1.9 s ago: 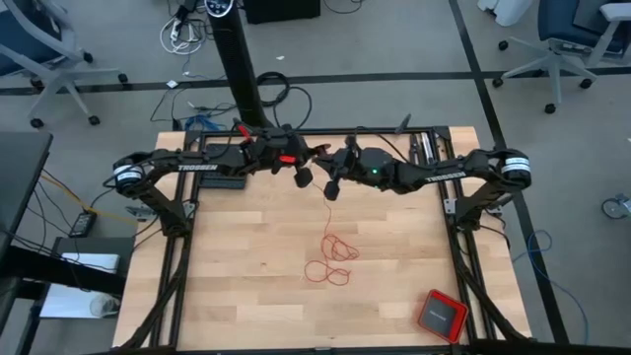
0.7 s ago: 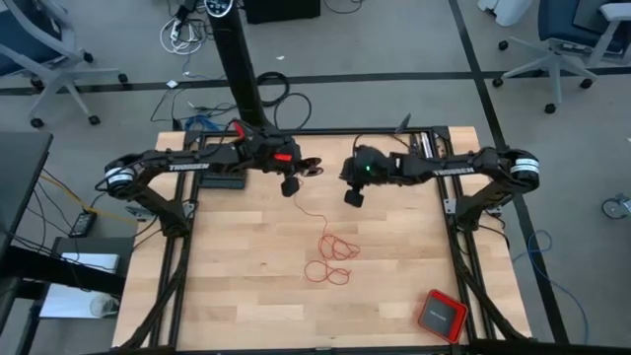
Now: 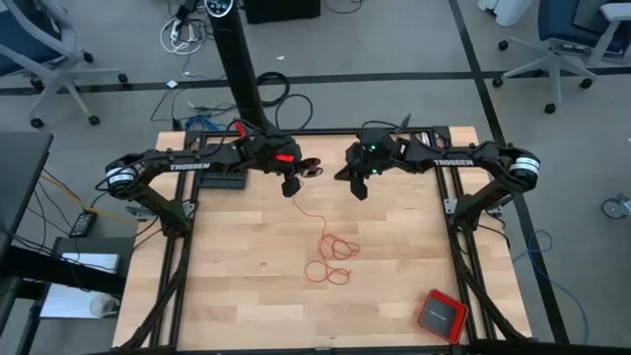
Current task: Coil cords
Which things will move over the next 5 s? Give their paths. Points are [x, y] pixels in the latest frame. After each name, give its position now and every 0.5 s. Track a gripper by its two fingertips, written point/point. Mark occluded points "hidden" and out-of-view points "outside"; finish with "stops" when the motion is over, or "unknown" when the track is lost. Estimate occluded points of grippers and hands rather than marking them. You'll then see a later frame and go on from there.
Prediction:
robot's left gripper: [309, 168]/[309, 168] [302, 165]/[302, 165] [301, 167]/[301, 167] [304, 163]/[304, 163] [306, 162]/[306, 162] [311, 160]/[311, 161] [306, 154]/[308, 161] [298, 145]/[301, 154] stops
robot's right gripper: [335, 178]/[335, 177] [332, 176]/[332, 175] [322, 173]/[321, 169] [317, 173]/[317, 167] [315, 172]/[314, 165] [315, 165]/[315, 164] [316, 164]/[316, 164] [321, 163]/[321, 163] stops

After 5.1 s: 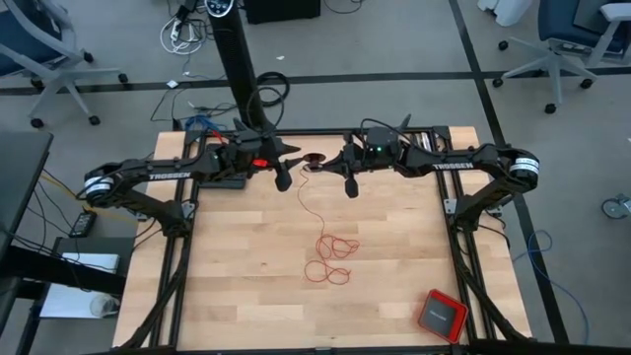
thin red cord: [327, 248] [327, 248] [327, 248] [327, 248] [327, 248] [328, 248] [328, 248] [328, 248] [328, 244] [327, 236] [324, 229]
robot's left gripper: [300, 150]/[304, 159] [307, 154]/[309, 164] [315, 163]/[315, 163] [312, 161]/[312, 161] [312, 156]/[312, 156] [314, 153]/[314, 153] [314, 151]/[314, 151] [315, 151]/[315, 151] [312, 154]/[312, 154] [300, 159]/[300, 159] [304, 152]/[304, 152]
robot's right gripper: [321, 168]/[321, 168] [321, 172]/[321, 172] [320, 177]/[319, 175] [330, 168]/[330, 160] [330, 185]/[331, 179] [307, 192]/[308, 187] [306, 187]/[307, 182] [307, 184]/[307, 183] [314, 177]/[314, 177] [327, 155]/[327, 155] [310, 161]/[310, 161]

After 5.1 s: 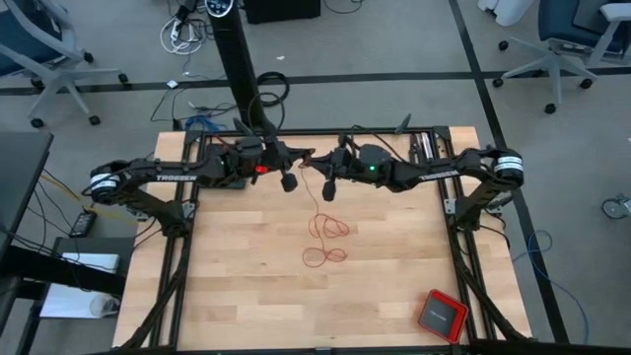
small black spool: [307, 159] [312, 151] [313, 159] [311, 157] [310, 156] [312, 162] [311, 156] [309, 146] [308, 140] stops
robot's left gripper: [306, 151]/[306, 151] [307, 145]/[307, 145] [309, 152]/[309, 152] [306, 154]/[306, 154] [306, 151]/[306, 151] [310, 158]/[310, 158] [309, 153]/[309, 153] [303, 137]/[303, 137] stops
robot's right gripper: [306, 162]/[306, 162] [302, 167]/[302, 167] [307, 178]/[308, 174] [316, 179]/[316, 176] [319, 180]/[319, 178] [325, 191]/[324, 189] [319, 185]/[318, 181] [316, 184]/[316, 179] [310, 182]/[310, 176] [303, 177]/[304, 171] [306, 172]/[306, 172]

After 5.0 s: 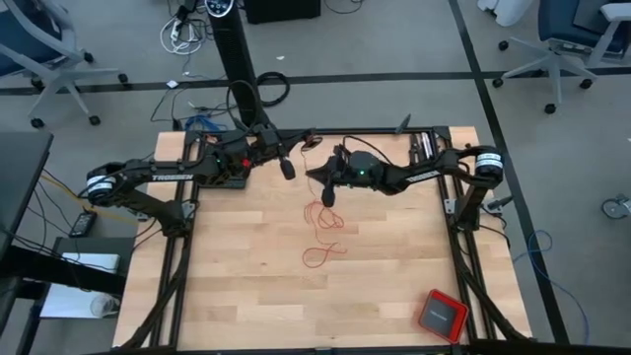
small black spool: [311, 139] [311, 153] [309, 152] [314, 148] [318, 146] [319, 148] [318, 147] stops
thin red cord: [320, 217] [327, 208] [327, 194] [322, 197] [319, 199] [319, 200] [319, 199] stops
robot's left gripper: [305, 133]/[305, 133] [308, 148]/[308, 148] [306, 146]/[306, 146] [309, 140]/[309, 140] [314, 141]/[314, 141] [313, 142]/[313, 142] [313, 141]/[313, 141] [313, 140]/[313, 140] [313, 138]/[313, 138] stops
robot's right gripper: [306, 172]/[306, 172] [328, 147]/[328, 147] [328, 143]/[328, 143] [314, 151]/[314, 151] [308, 160]/[308, 158] [311, 168]/[312, 165] [313, 170]/[314, 167] [315, 172]/[316, 169] [314, 171]/[315, 168] [313, 170]/[314, 167] [315, 166]/[315, 165]

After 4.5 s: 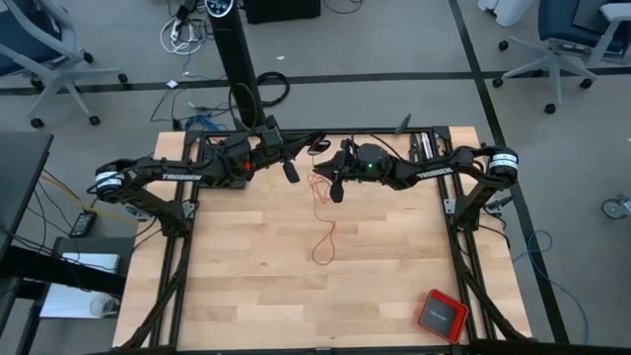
robot's right gripper: [313, 170]/[314, 167] [315, 166]/[315, 165] [321, 161]/[321, 161] [335, 138]/[335, 138] [330, 135]/[330, 135] [319, 143]/[319, 142] [317, 147]/[317, 147] [304, 158]/[304, 158] [311, 159]/[312, 158] [318, 165]/[318, 160] [316, 169]/[317, 164]

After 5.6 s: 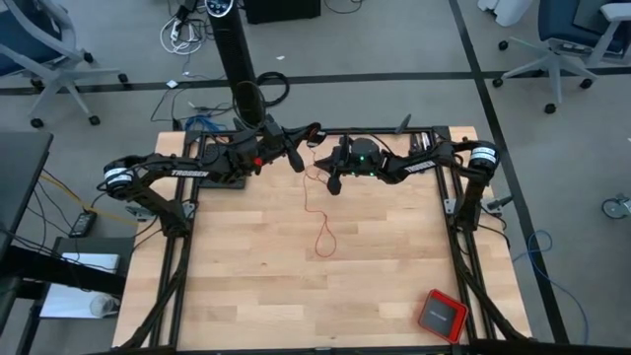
small black spool: [314, 135] [315, 148] [311, 150] [307, 151] [306, 150] [308, 147] [312, 143] [315, 141] stops
thin red cord: [317, 191] [322, 190] [325, 185] [325, 180] [320, 177] [315, 177] [309, 181] [305, 183] stops
robot's left gripper: [309, 129]/[309, 129] [312, 141]/[312, 141] [308, 142]/[308, 142] [307, 145]/[307, 145] [304, 144]/[304, 144] [305, 143]/[305, 143] [307, 134]/[307, 134] [310, 134]/[310, 134] stops
robot's right gripper: [314, 165]/[315, 164] [324, 154]/[324, 154] [332, 143]/[332, 143] [338, 135]/[338, 135] [332, 135]/[332, 135] [325, 142]/[325, 142] [312, 153]/[312, 153] [312, 154]/[312, 154] [311, 153]/[311, 153] [310, 158]/[310, 158] [320, 153]/[320, 152]

